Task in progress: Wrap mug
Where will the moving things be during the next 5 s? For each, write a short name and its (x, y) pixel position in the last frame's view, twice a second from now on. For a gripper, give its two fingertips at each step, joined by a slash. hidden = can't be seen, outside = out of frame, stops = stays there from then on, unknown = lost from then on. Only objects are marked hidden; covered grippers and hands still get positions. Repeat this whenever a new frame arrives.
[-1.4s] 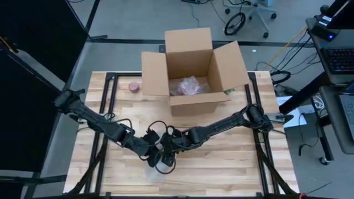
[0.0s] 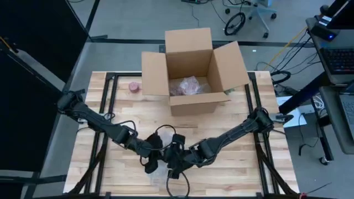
bubble wrap sheet: (163, 161) (163, 161) (163, 160) (163, 160) (164, 160) (166, 159) (169, 156) (168, 157) (166, 159) stops
left gripper: (167, 158)/(166, 156) (165, 160)/(166, 155) (164, 162)/(165, 154) (159, 165)/(161, 156) (152, 168)/(154, 161) (163, 159)/(165, 152) (171, 156)/(172, 150) (170, 158)/(171, 152) (167, 160)/(168, 153) (164, 161)/(165, 155) (160, 159)/(161, 156)

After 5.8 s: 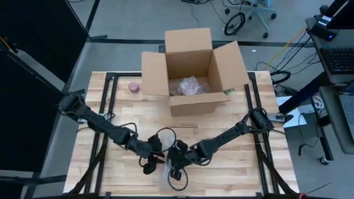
bubble wrap sheet: (167, 163) (166, 163) (165, 163) (163, 165) (161, 166) (160, 165) (159, 165) (159, 164) (159, 165) (161, 164) (162, 163)
mug with cork base: (165, 159) (164, 160) (162, 161) (160, 163) (158, 164) (158, 163) stops
left gripper: (165, 163)/(165, 156) (156, 163)/(157, 156) (147, 163)/(148, 157) (151, 164)/(152, 158) (151, 164)/(152, 159) (148, 163)/(149, 160) (146, 164)/(147, 160) (148, 165)/(149, 160) (149, 168)/(151, 163) (154, 167)/(155, 163) (157, 166)/(159, 161)
right gripper: (168, 160)/(169, 163) (169, 159)/(170, 161) (170, 158)/(171, 160) (167, 159)/(168, 162) (165, 159)/(166, 162) (165, 158)/(166, 161) (165, 157)/(166, 160) (165, 156)/(166, 159) (164, 155)/(166, 158) (162, 155)/(163, 158) (160, 155)/(161, 158)

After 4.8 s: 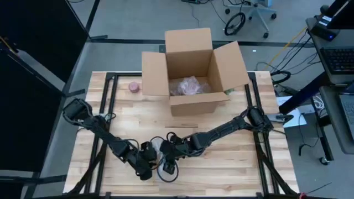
left gripper: (157, 166)/(158, 161) (158, 165)/(159, 161) (158, 165)/(159, 161) (158, 165)/(159, 162) (152, 164)/(153, 159) (148, 160)/(148, 154) (148, 159)/(148, 153) (148, 155)/(148, 149) (150, 151)/(150, 145) (157, 156)/(157, 150) (160, 160)/(161, 155)
right gripper: (160, 155)/(161, 158) (160, 155)/(161, 159) (163, 152)/(164, 158) (171, 149)/(173, 156) (167, 153)/(166, 161) (159, 157)/(159, 165) (157, 156)/(157, 163) stops

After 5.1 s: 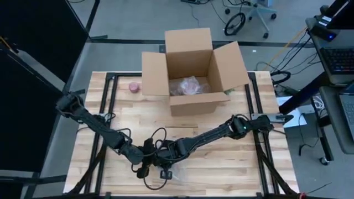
right gripper: (157, 158)/(157, 161) (160, 156)/(160, 160) (162, 156)/(162, 160) (163, 155)/(163, 160) (170, 153)/(170, 159) (181, 160)/(181, 168) (186, 181)/(186, 189) (183, 184)/(181, 189) (178, 180)/(177, 183) (175, 170)/(173, 172) (170, 164)/(168, 167)

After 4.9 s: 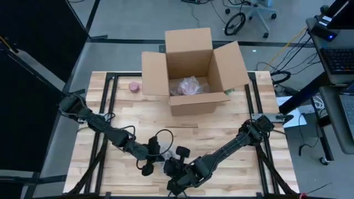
left gripper: (165, 161)/(165, 159) (165, 161)/(165, 159) (165, 161)/(165, 159) (165, 161)/(165, 159) (165, 161)/(165, 159) (165, 161)/(165, 159) (165, 161)/(165, 158) (165, 161)/(165, 158) (165, 161)/(165, 157) (153, 157)/(154, 152) (148, 155)/(149, 151)
right gripper: (168, 163)/(166, 165) (177, 168)/(175, 172) (187, 174)/(184, 179) (186, 173)/(183, 178) (182, 170)/(179, 176) (178, 167)/(174, 173) (173, 164)/(170, 170) (168, 159)/(166, 165) (162, 155)/(161, 161) stops

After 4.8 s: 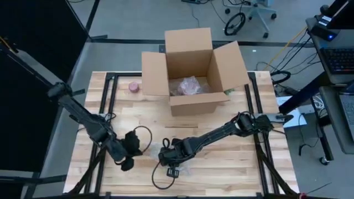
bubble wrap sheet: (169, 160) (171, 160) (174, 161) stops
left gripper: (143, 155)/(144, 150) (157, 156)/(157, 152) (163, 160)/(164, 156) (164, 162)/(165, 159) (164, 162)/(165, 159) (164, 162)/(165, 159) (164, 162)/(165, 159) (165, 162)/(165, 158) (160, 161)/(161, 156) (163, 156)/(164, 151) (167, 161)/(168, 157)

